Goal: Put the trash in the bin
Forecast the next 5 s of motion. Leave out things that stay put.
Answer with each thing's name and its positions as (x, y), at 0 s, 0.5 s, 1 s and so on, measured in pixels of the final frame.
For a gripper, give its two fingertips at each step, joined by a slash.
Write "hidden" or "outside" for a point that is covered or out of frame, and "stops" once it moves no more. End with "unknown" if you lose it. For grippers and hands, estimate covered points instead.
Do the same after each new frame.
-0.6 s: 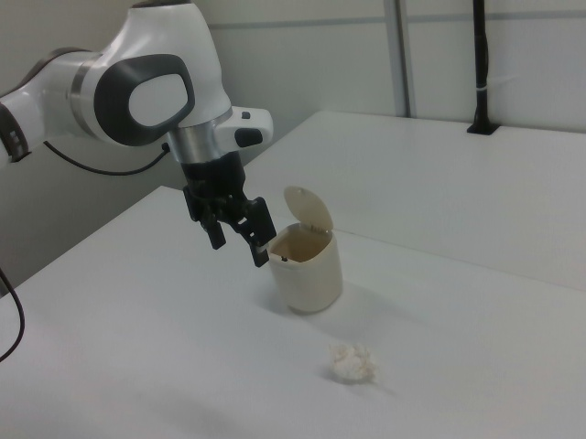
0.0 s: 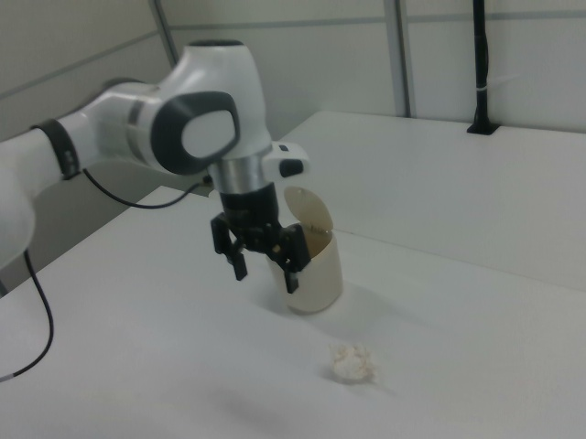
crumpled white tissue: (353, 363) (353, 363) (349, 349) (340, 316) (331, 284) hidden hidden hidden hidden hidden hidden
gripper: (292, 288)/(246, 277) (333, 320)/(288, 311) (356, 353)/(328, 350) (345, 353)/(341, 353) (321, 289)/(320, 289) (293, 223)/(292, 223) (297, 218)/(276, 219) (299, 228)/(256, 226) (276, 245)/(233, 233) (273, 254)/(230, 239) (277, 260)/(234, 246)

